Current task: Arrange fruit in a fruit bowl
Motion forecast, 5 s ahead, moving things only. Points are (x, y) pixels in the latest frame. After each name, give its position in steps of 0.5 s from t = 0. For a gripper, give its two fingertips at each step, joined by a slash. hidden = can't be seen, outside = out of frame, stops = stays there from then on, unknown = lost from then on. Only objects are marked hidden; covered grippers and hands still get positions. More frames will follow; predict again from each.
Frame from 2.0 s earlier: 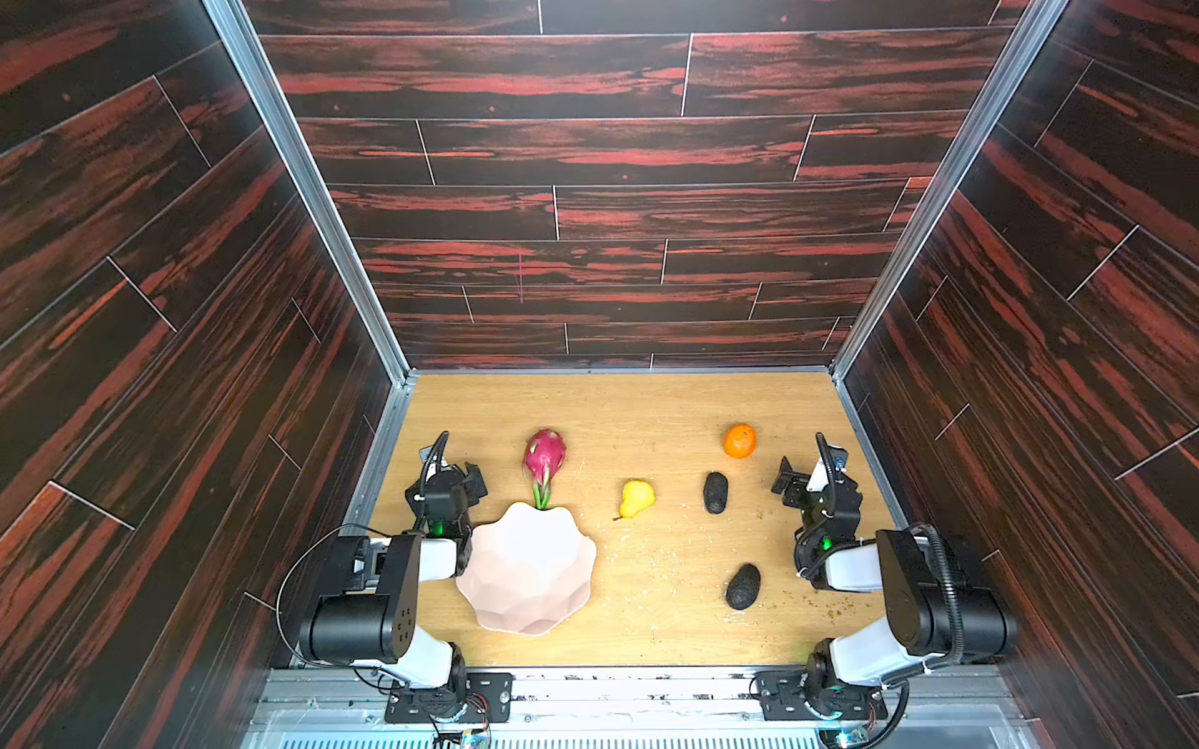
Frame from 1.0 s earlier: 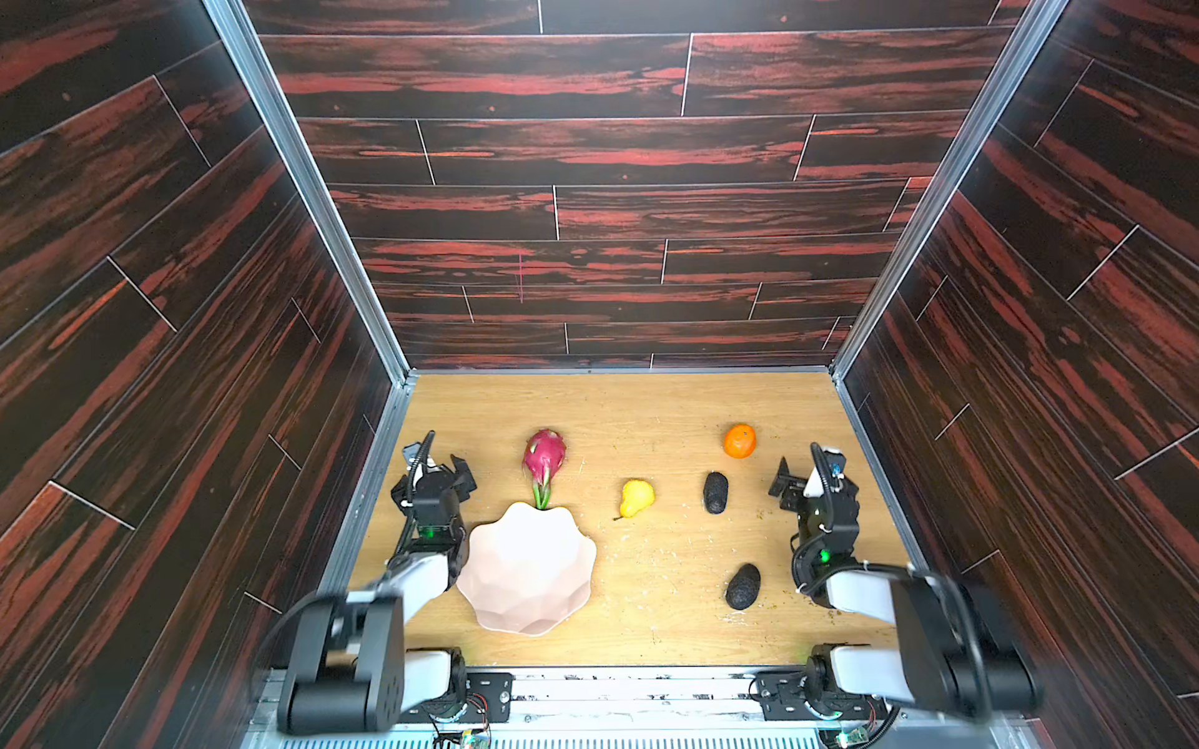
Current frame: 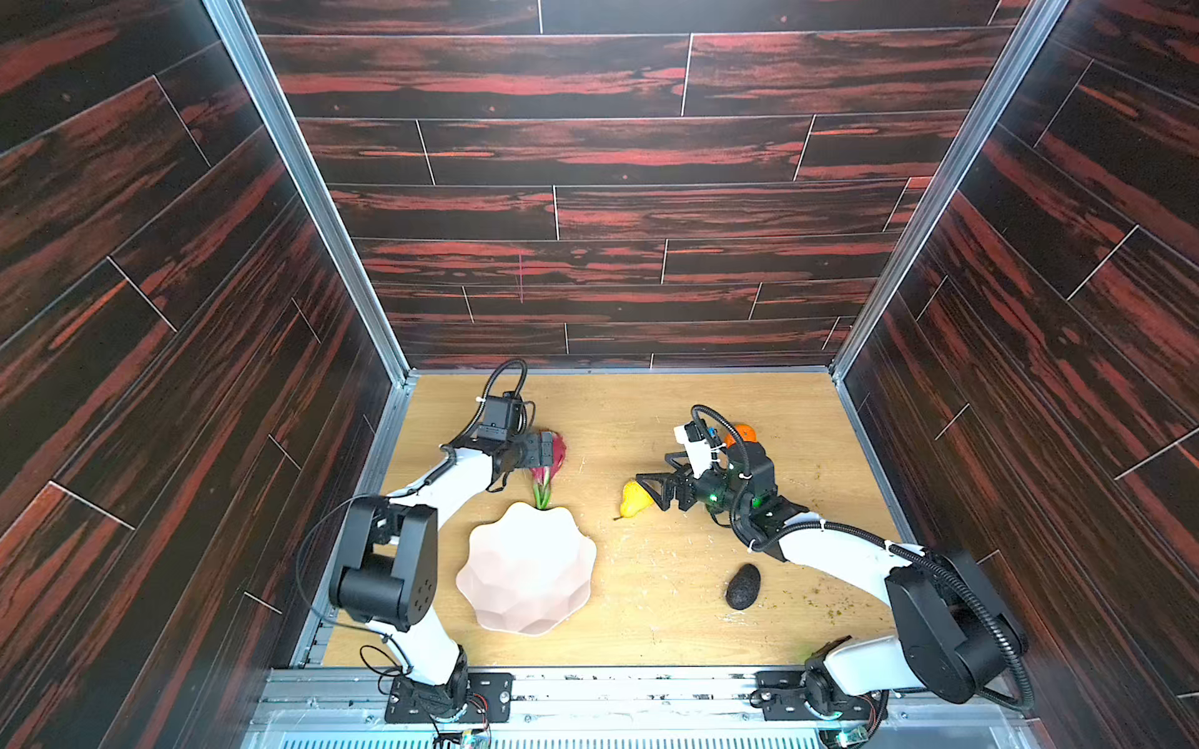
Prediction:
pink dragon fruit: (543, 463) (543, 463) (538, 461) (534, 446) (504, 502) (515, 560) (528, 575) stops
robot's left gripper: (508, 449)/(550, 447) (524, 451)/(563, 451) (521, 447)/(556, 447) (517, 430)/(551, 428) (480, 495)/(521, 486) (496, 548)/(536, 542) (510, 561)/(550, 560) (502, 527)/(554, 527) (588, 461)/(631, 470) (620, 482)/(658, 494) (628, 483)/(655, 492)
robot's right gripper: (637, 477)/(665, 458) (637, 479)/(665, 460) (638, 479)/(665, 460) (638, 478)/(667, 460) (648, 485)/(676, 465) (647, 496)/(672, 476) (651, 492)/(678, 474) (679, 481)/(704, 474) (708, 472)/(728, 476) stops

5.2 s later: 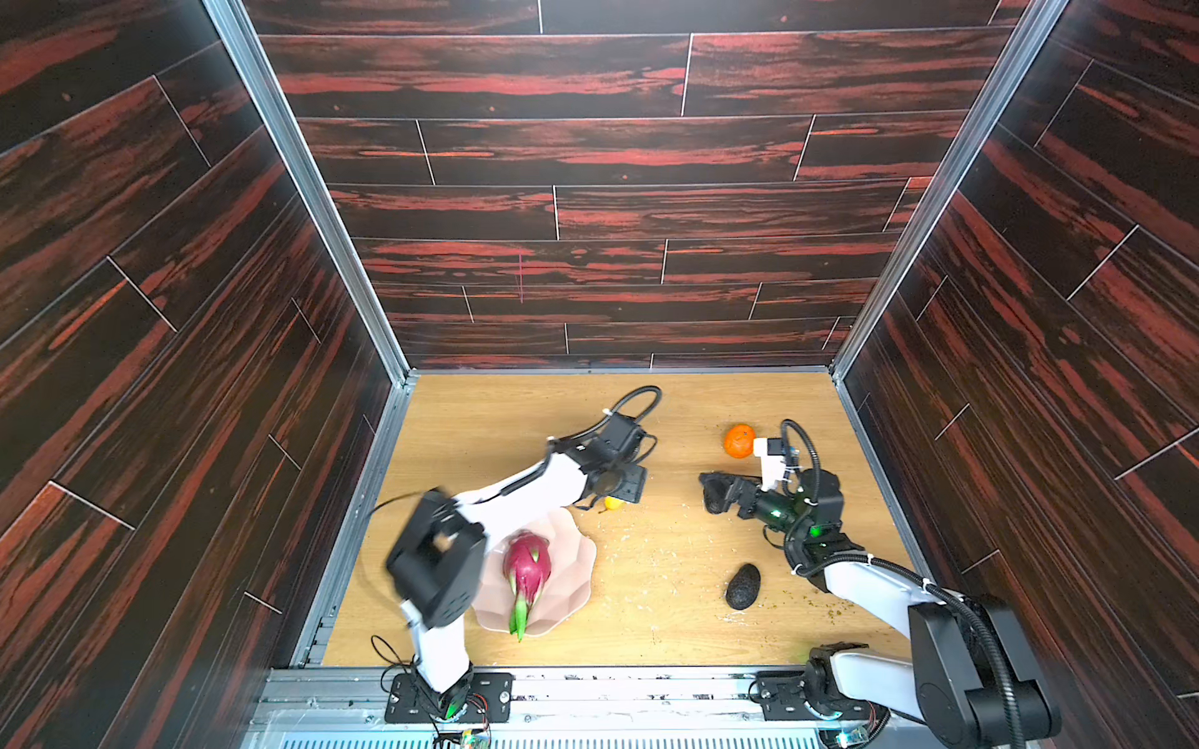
yellow pear: (616, 492) (570, 524) (559, 555) (561, 560) (562, 556) hidden hidden (562, 556) stops
dark avocado: (716, 492) (716, 492) (716, 492) (716, 492) (716, 492) (713, 492) hidden hidden hidden hidden (500, 588)
robot's left gripper: (610, 477)/(639, 485) (546, 522)/(579, 526) (543, 531)/(583, 535) (574, 477)/(622, 484) (681, 472)/(723, 485) (699, 482)/(733, 494) (673, 488)/(695, 496) (516, 500)/(545, 499) (453, 571)/(482, 561) (465, 583)/(498, 570) (538, 517)/(586, 520)
robot's right gripper: (699, 477)/(720, 477) (670, 488)/(690, 475) (670, 489)/(690, 475) (706, 474)/(729, 471) (745, 512)/(777, 527) (749, 526)/(781, 542) (742, 525)/(775, 541) (667, 514)/(693, 508) (643, 510)/(666, 502) (648, 511)/(674, 506) (707, 542)/(750, 559)

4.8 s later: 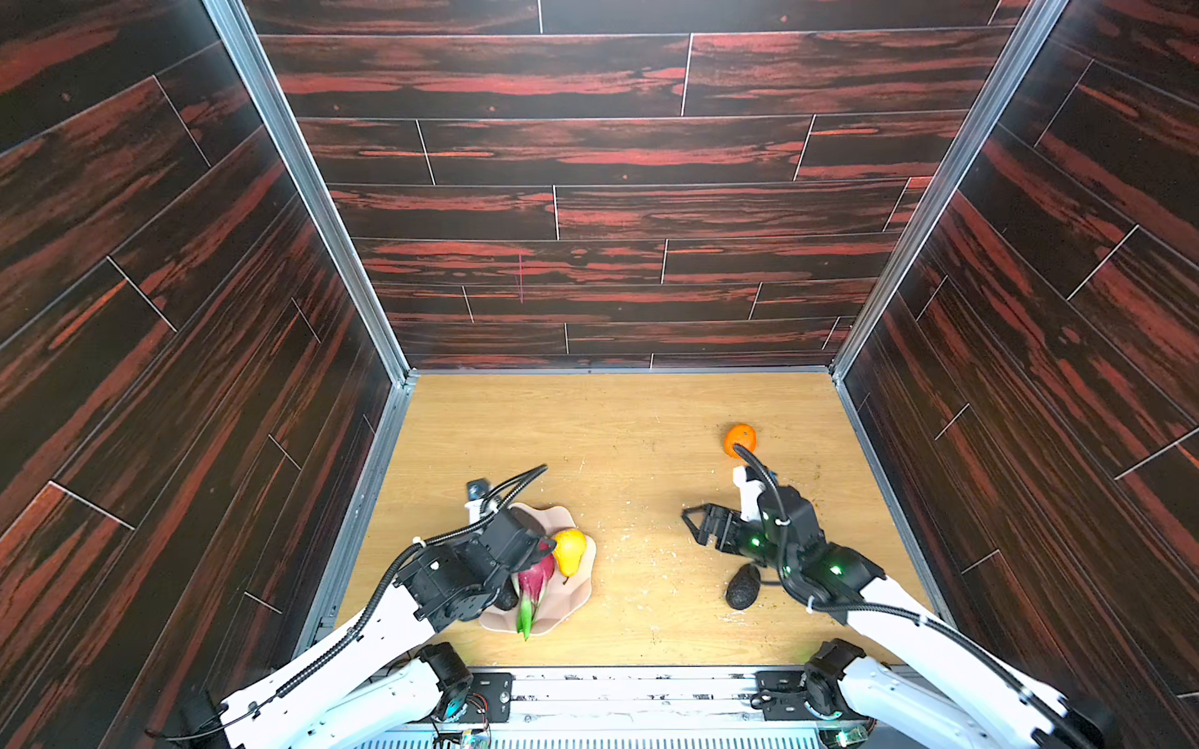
dark avocado: (744, 586) hidden hidden (740, 586) (709, 569) (642, 552) (593, 574) (555, 591) stops
robot's left gripper: (484, 541)/(528, 531) (603, 506)/(648, 528) (602, 509)/(646, 534) (600, 507)/(643, 531) (588, 501)/(634, 524) (473, 529)/(529, 525) (441, 543)/(497, 531) (446, 546)/(501, 535) (450, 548)/(505, 537) (522, 509)/(575, 516) (595, 465)/(644, 479)
robot's right gripper: (683, 514)/(719, 524) (730, 577)/(782, 598) (731, 577)/(777, 601) (723, 582)/(754, 596) (722, 582)/(746, 591) (595, 556)/(615, 546) (557, 596)/(574, 580) (552, 607)/(568, 590) (548, 607)/(575, 578) (671, 453)/(708, 455) (735, 426)/(772, 438)

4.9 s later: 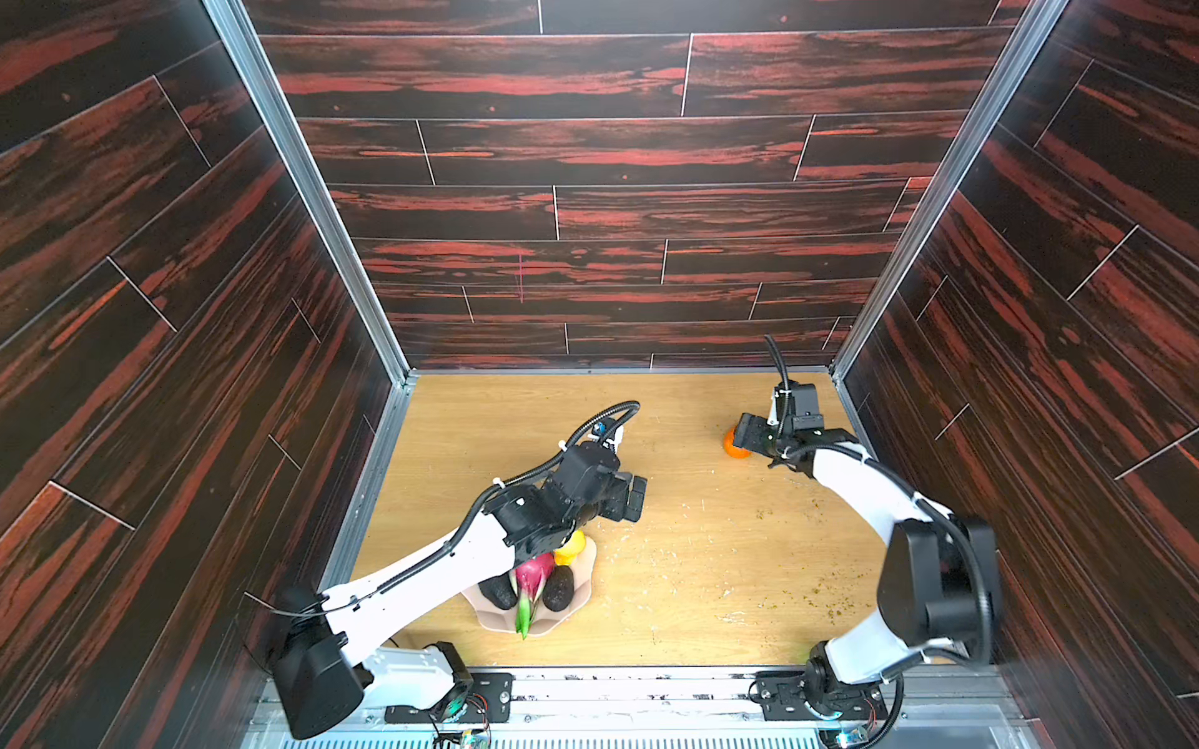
orange: (740, 440) (740, 440) (740, 440) (672, 450) (604, 460) (520, 476) (487, 522) (491, 532) (489, 543) stops
robot's left gripper: (594, 467)/(644, 482) (598, 467)/(646, 478) (597, 472)/(645, 482) (586, 475)/(634, 484) (490, 508)/(545, 505) (418, 548)/(473, 527) (405, 553)/(461, 530) (407, 552)/(462, 530) (408, 539)/(465, 521) (454, 477)/(514, 471) (404, 476)/(455, 453)
robot's right gripper: (736, 430)/(774, 442) (728, 429)/(763, 439) (729, 432)/(758, 440) (729, 432)/(751, 437) (632, 452)/(651, 447) (512, 482)/(526, 470) (488, 524)/(503, 510) (490, 534)/(508, 515) (504, 523)/(531, 499) (653, 420)/(689, 415) (792, 446)/(835, 464)

